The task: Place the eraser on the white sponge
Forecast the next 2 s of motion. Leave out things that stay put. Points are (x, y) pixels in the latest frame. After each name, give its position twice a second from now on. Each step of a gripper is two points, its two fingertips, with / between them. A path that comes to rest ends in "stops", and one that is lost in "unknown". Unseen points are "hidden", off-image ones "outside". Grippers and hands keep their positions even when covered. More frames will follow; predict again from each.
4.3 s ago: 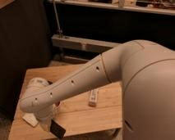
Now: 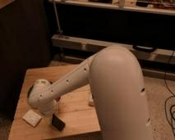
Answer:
black eraser: (58, 123) (47, 120) (32, 118) (29, 115) (31, 113)
robot's right gripper: (49, 119)/(53, 113) (43, 115)/(43, 114) (25, 114)/(26, 113) (13, 117)/(19, 107) (20, 116)/(28, 100)

